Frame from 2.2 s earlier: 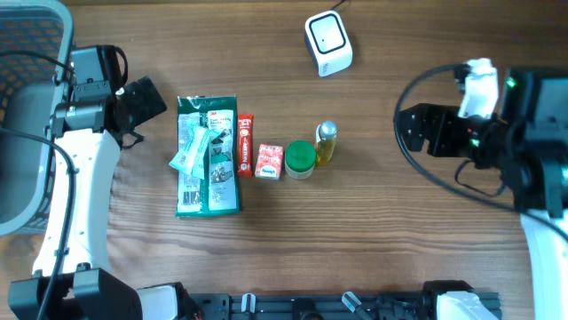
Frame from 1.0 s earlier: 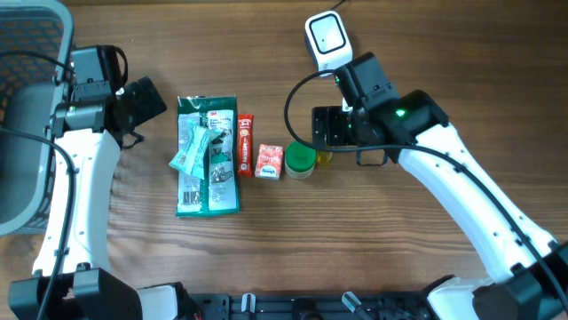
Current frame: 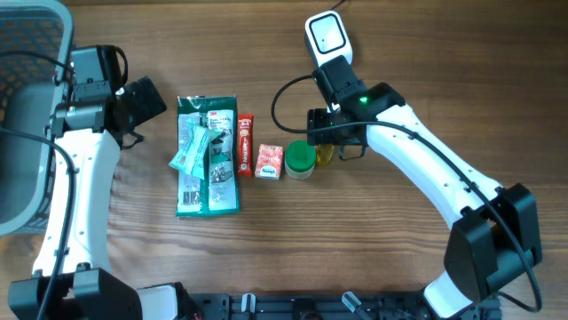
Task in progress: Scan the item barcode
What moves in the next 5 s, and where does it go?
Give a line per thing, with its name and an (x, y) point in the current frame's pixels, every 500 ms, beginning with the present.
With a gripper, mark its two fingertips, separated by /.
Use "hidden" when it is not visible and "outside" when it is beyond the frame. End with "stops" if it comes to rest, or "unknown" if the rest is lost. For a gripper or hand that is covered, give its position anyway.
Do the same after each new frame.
yellow bottle with silver cap: (326, 143) (326, 145) (335, 138) (347, 129) (322, 125) (319, 127) (329, 126) (312, 140) (335, 128) (342, 97) (344, 60)
robot's right gripper: (313, 132)/(344, 132) (317, 139)/(344, 139) (317, 139)/(338, 138) (355, 115)/(370, 118) (333, 115)/(337, 118) (333, 116)/(336, 120) (338, 117)/(345, 120) (326, 128)/(326, 131) (325, 124)/(330, 122) (392, 65)/(412, 66) (351, 47)/(371, 43)

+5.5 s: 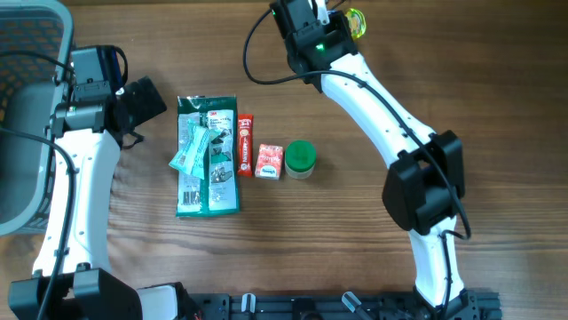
yellow bottle with silver cap: (346, 25) (344, 24) (346, 22) (370, 13) hidden hidden (467, 127) stops
small jar with green lid: (300, 159) (300, 159) (300, 159) (300, 159) (300, 159) (300, 159) (300, 159) (300, 159) (300, 159) (300, 159) (319, 154)
robot's right gripper: (328, 27)/(344, 21) (319, 26)/(333, 20) (327, 30)/(340, 22) (346, 16)/(361, 7) (439, 95)/(457, 98) (464, 111)/(482, 119) (453, 111)/(489, 127) (386, 88)/(422, 93) (279, 148)/(316, 129) (279, 162)/(311, 143) (292, 155)/(315, 143)

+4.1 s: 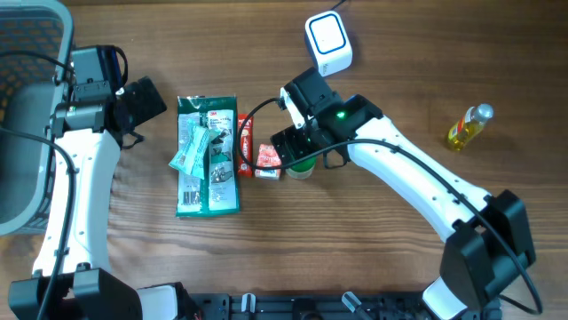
small jar with green lid: (300, 159) (300, 159) (326, 153) (338, 155) (342, 163) (342, 163) (342, 163) (336, 162) (330, 159) (333, 158) (337, 158)
robot's right gripper: (280, 150)/(317, 130) (283, 160)/(314, 142) (304, 149)/(329, 140) (324, 145)/(355, 138) (318, 158)/(360, 156) (320, 160)/(361, 157) (325, 160)/(361, 156) (323, 163)/(351, 161) (312, 156)/(345, 157) (318, 157)/(344, 158) (317, 150)/(350, 145)

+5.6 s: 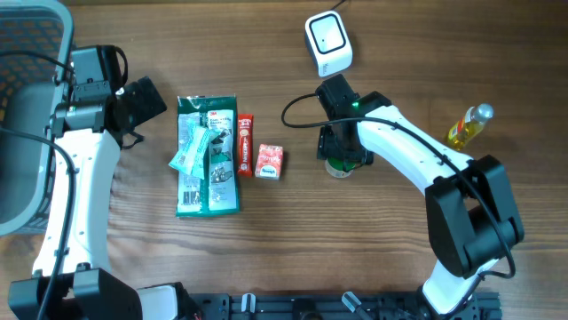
small jar with green lid: (341, 158) (341, 158) (336, 159) (304, 165) (297, 162) (314, 155) (335, 115) (334, 54) (328, 22) (329, 12) (351, 36)
robot's right gripper: (328, 153)/(356, 156) (327, 158)/(358, 160) (329, 162)/(355, 164) (288, 157)/(308, 173) (278, 152)/(294, 175) (305, 147)/(327, 162) (325, 109)/(351, 114) (316, 44)/(342, 42) (313, 17)/(338, 15) (311, 13)/(336, 12) (344, 21)/(373, 18)

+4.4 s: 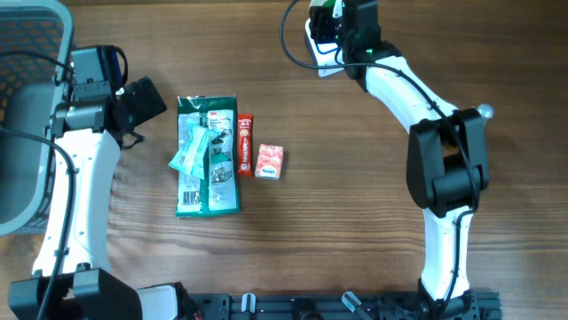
small jar with green lid: (326, 12) (340, 12) (396, 130) (399, 156) (399, 156) (418, 160) (446, 165) stops
robot's right gripper: (312, 11)/(337, 10) (329, 13)/(356, 11) (382, 129)/(410, 128) (376, 147)/(417, 146) (350, 124)/(360, 125) (384, 159)/(395, 159) (406, 154)/(418, 156) (297, 140)/(309, 141) (270, 147)/(281, 147) (274, 152)/(284, 152) (273, 160)/(282, 160)

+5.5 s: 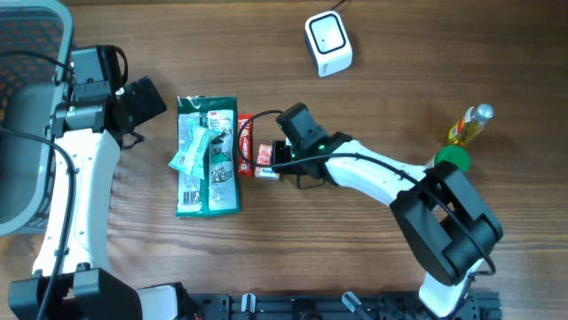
red tissue pack: (268, 162) (281, 152) (293, 142) (306, 132) (306, 132) (314, 130) (317, 132) (317, 131) (316, 130) (323, 122) (333, 125)
robot's right gripper: (272, 160)/(281, 161) (274, 160)/(275, 160) (307, 130)/(307, 130) (312, 129)/(312, 129) (312, 129)/(312, 129) (323, 126)/(323, 125) (325, 127)/(324, 127) (325, 126)/(324, 126) (324, 125)/(324, 125) (334, 122)/(335, 122) (339, 126)/(339, 126)

